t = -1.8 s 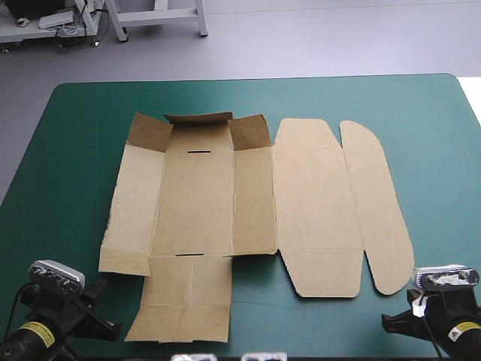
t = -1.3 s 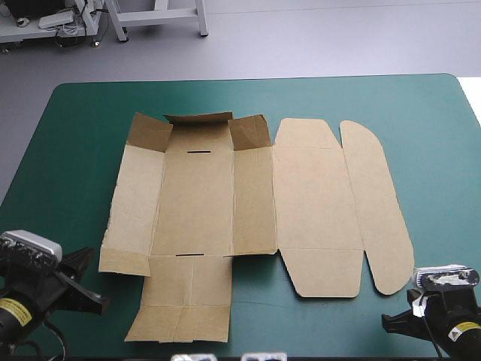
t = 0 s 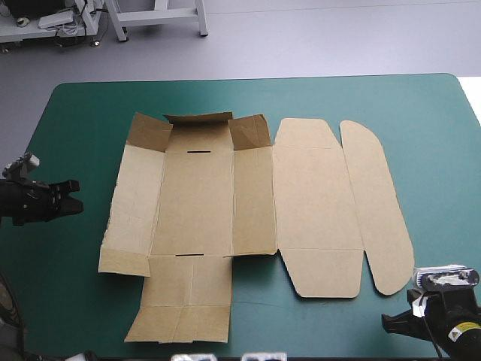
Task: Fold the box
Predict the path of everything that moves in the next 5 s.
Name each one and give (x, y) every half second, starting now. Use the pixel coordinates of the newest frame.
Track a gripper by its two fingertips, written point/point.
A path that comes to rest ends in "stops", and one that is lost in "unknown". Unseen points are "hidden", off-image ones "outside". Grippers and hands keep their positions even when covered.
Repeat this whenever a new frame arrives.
brown cardboard box: (253, 215) (253, 215) (253, 215) (253, 215) (253, 215) (253, 215) (254, 215) (247, 209) (238, 199) (272, 218) (268, 236)
left gripper: (82, 203)/(82, 208) (92, 208)/(88, 216) (104, 201)/(92, 214) (116, 200)/(101, 214) (125, 207)/(111, 218) (136, 214)/(122, 222) (146, 221)/(133, 226) (138, 210)/(130, 213) (134, 180)/(129, 180) (176, 156)/(175, 151) (209, 158)/(209, 152)

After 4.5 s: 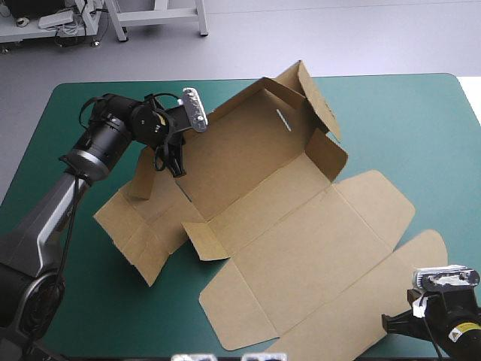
brown cardboard box: (276, 220) (268, 237) (265, 240) (265, 235) (265, 238) stops
left gripper: (180, 153)/(180, 148) (212, 159)/(212, 152) (222, 156)/(222, 150) (220, 151)/(220, 144) (223, 153)/(222, 147) (223, 153)/(222, 147) (225, 153)/(225, 147) (227, 152)/(227, 146) stops
right gripper: (408, 293)/(412, 290) (408, 293)/(412, 290) (408, 293)/(412, 290) (408, 291)/(412, 288) (413, 270)/(416, 266) (403, 167)/(406, 164) (378, 108)/(381, 105) (362, 115)/(365, 112) (360, 127)/(363, 124) (363, 134)/(366, 132) (366, 148)/(369, 146)

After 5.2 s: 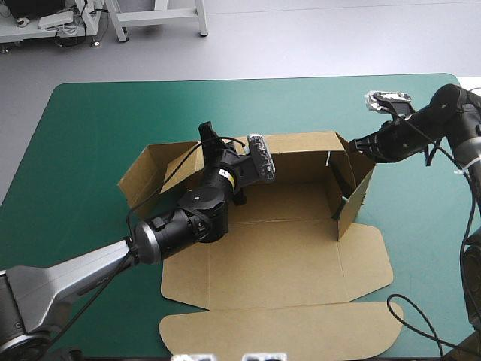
left gripper: (228, 151)/(228, 145) (232, 149)/(232, 143) (232, 149)/(232, 143) (232, 149)/(232, 143) (232, 149)/(232, 143) (232, 149)/(232, 143) (234, 150)/(233, 141) (238, 154)/(238, 140) (249, 164)/(254, 138) (248, 162)/(269, 142) (198, 139)/(222, 129)
right gripper: (363, 153)/(366, 151) (352, 177)/(354, 174) (347, 192)/(348, 189) (339, 187)/(344, 188) (331, 182)/(339, 187) (326, 177)/(336, 186) (329, 172)/(338, 184) (332, 169)/(339, 183) (332, 168)/(340, 182) stops

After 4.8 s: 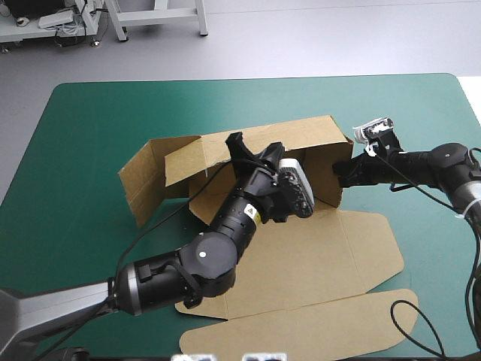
brown cardboard box: (270, 235) (270, 234) (268, 234) (265, 234) (263, 234) (262, 234) (262, 234) (262, 234) (262, 234) (262, 235) (279, 202)
left gripper: (248, 161)/(278, 144) (122, 104)/(137, 105) (87, 107)/(97, 111) (71, 122)/(78, 125) (55, 136)/(60, 140) (54, 141)/(59, 144) (55, 141)/(59, 144) (55, 141)/(59, 144) (56, 142)/(60, 145) (57, 143)/(62, 146) (64, 140)/(65, 144)
right gripper: (333, 168)/(340, 180) (336, 167)/(341, 176) (333, 165)/(339, 171) (328, 162)/(335, 165) (324, 159)/(332, 160) (321, 162)/(332, 161) (326, 143)/(341, 143) (331, 123)/(350, 125) (324, 162)/(343, 162) (321, 168)/(332, 165) (344, 128)/(354, 128)

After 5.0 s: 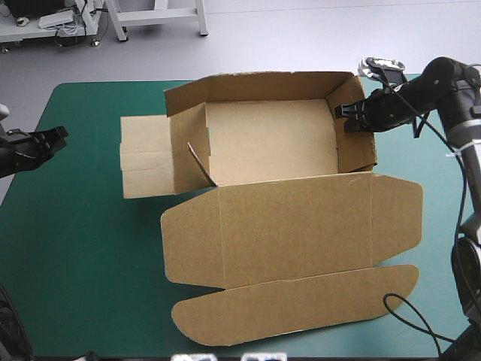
brown cardboard box: (280, 201) (250, 179) (256, 162) (268, 159) (279, 164) (283, 169) (275, 181) (275, 182) (270, 184) (263, 186) (248, 188)
left gripper: (64, 140)/(65, 144) (79, 123)/(79, 127) (121, 106)/(122, 110) (154, 94)/(155, 99) (170, 98)/(170, 103) (185, 108)/(185, 114) (187, 113)/(187, 119) (193, 118)/(193, 124) (192, 121)/(191, 127) (189, 124)/(186, 130) (175, 128)/(168, 134)
right gripper: (345, 126)/(355, 126) (343, 99)/(353, 102) (345, 87)/(356, 91) (349, 86)/(358, 89) (347, 89)/(358, 92) (343, 91)/(354, 94) (329, 96)/(339, 98) (326, 96)/(336, 98) (319, 98)/(328, 100) (310, 101)/(319, 102) (296, 107)/(306, 107)

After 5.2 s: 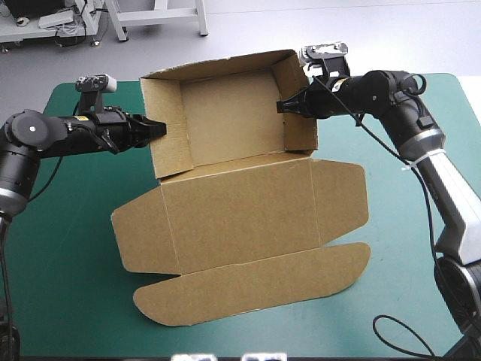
brown cardboard box: (238, 189) (240, 208) (244, 225) (247, 243) (250, 257) stops
left gripper: (165, 129)/(157, 136) (164, 143)/(156, 148) (174, 158)/(165, 162) (184, 172)/(175, 176) (193, 185)/(183, 188) (194, 188)/(184, 190) (200, 195)/(184, 196) (200, 176)/(180, 177) (199, 158)/(176, 158) (178, 119)/(154, 122) (147, 96)/(127, 99)
right gripper: (289, 110)/(298, 111) (293, 126)/(302, 127) (298, 148)/(306, 148) (302, 171)/(311, 170) (305, 189)/(314, 188) (301, 193)/(313, 190) (295, 193)/(316, 190) (297, 172)/(318, 169) (300, 149)/(320, 148) (326, 128)/(341, 127) (327, 149)/(334, 149)

